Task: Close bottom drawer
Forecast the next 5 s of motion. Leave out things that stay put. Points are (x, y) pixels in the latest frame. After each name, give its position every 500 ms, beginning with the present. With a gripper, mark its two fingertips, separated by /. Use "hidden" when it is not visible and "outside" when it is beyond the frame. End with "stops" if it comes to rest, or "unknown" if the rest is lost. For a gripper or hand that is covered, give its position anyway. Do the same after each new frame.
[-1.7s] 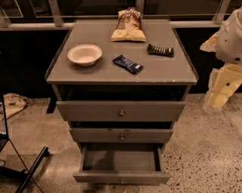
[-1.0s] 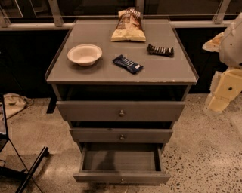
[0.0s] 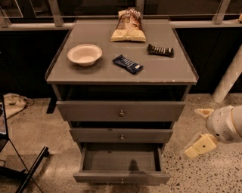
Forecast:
robot gripper with yellow fingers: (183, 156)/(195, 111) (180, 145)/(186, 120) (182, 135)/(183, 130) (182, 137)/(182, 133) (179, 149)/(180, 146) (173, 163)/(173, 160) (169, 169)/(169, 166) (168, 172)/(168, 169) (168, 176)/(168, 173) (167, 181)/(167, 178) (166, 186)/(167, 184)

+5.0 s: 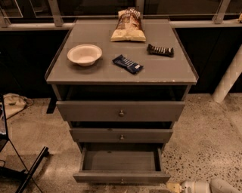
gray wooden drawer with knob: (122, 163) (122, 163) (122, 161) (122, 158) (122, 156) (122, 153) (122, 152) (122, 150) (122, 146) (122, 145) (122, 144)
robot gripper with yellow fingers: (166, 186)/(167, 184) (162, 183)/(163, 181) (160, 179)/(160, 177) (157, 174)/(158, 172) (156, 172)/(157, 170) (155, 169)/(155, 167) (154, 168)/(155, 166) (154, 165)/(154, 163) (152, 159)/(153, 158) (152, 156)/(152, 155) (151, 155)/(151, 153)

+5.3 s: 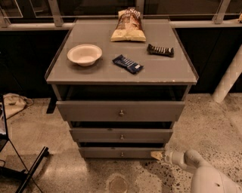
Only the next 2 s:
robot gripper with yellow fingers: (150, 155)/(151, 153) (154, 160)/(154, 158) (155, 161)/(155, 159) (154, 162)/(155, 159) (150, 164)/(155, 160)

